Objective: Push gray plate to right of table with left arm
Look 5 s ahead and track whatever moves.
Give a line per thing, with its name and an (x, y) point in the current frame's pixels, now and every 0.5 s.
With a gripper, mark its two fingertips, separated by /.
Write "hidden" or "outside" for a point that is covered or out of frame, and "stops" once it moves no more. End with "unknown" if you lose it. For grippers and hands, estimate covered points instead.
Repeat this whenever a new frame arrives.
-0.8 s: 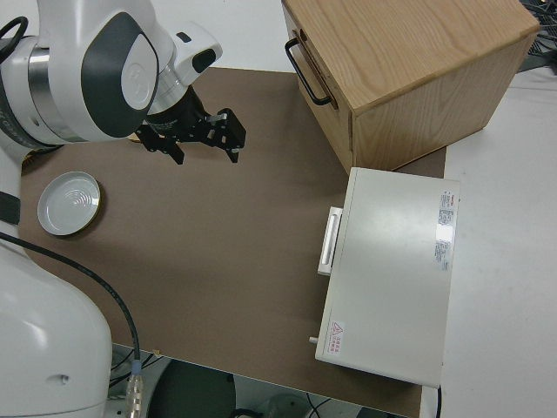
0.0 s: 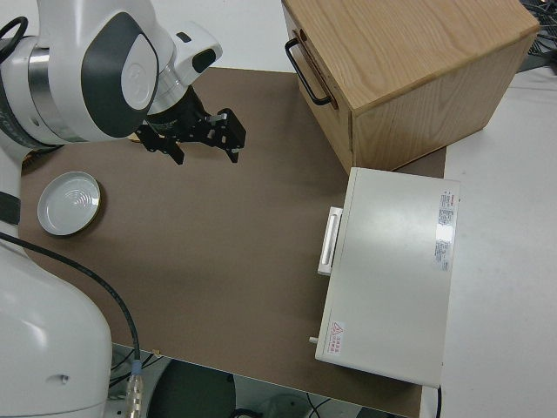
gray plate: (69, 203) (69, 203) (69, 203) (74, 203) (79, 202) (86, 203) (115, 211) (145, 219) (170, 225) (180, 228) (191, 230)
left gripper: outside outside outside outside outside (64, 210)/(63, 212) (91, 218)/(90, 220) (119, 226)/(118, 228) (143, 232)/(142, 233) (158, 232)/(157, 234) (173, 232)/(172, 234)

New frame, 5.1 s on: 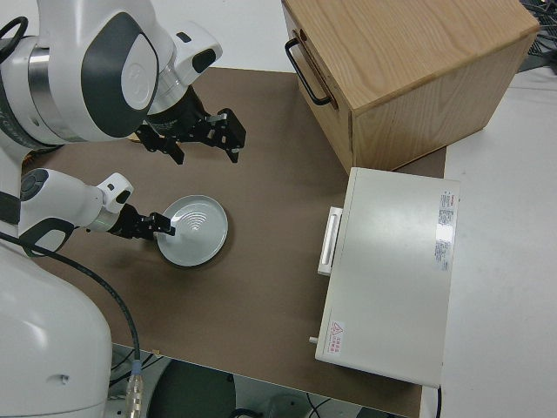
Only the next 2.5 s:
left gripper: (175, 233)/(174, 234) (136, 210)/(135, 212) (113, 197)/(112, 199) outside outside outside

